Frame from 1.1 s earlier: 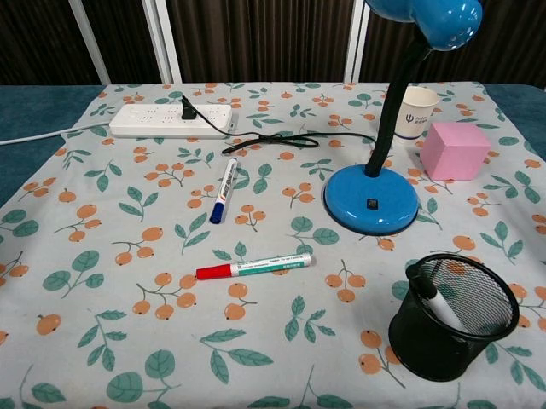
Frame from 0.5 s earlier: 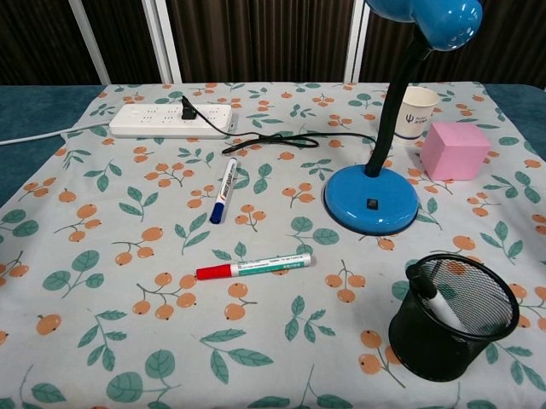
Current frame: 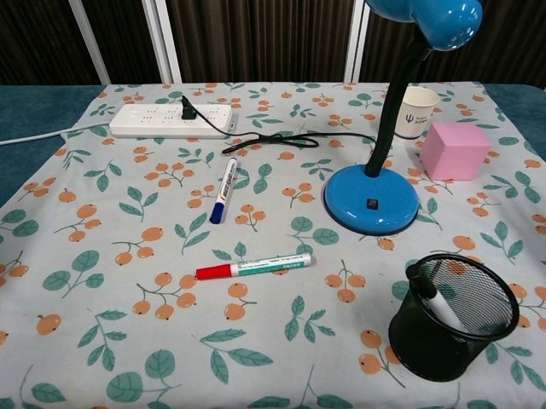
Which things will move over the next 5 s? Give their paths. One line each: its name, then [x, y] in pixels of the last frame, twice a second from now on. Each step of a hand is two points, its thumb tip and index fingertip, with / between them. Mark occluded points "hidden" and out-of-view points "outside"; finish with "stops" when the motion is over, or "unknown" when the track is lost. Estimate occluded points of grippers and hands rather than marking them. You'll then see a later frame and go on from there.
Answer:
five-fingered robot hand: outside outside [516, 171]/[470, 148] [455, 195]/[395, 177] [436, 207]/[381, 192] [431, 213]/[376, 202] [423, 213]/[369, 204] [419, 218]/[368, 204] [421, 215]/[370, 202] [424, 210]/[372, 199] [452, 171]/[427, 143]

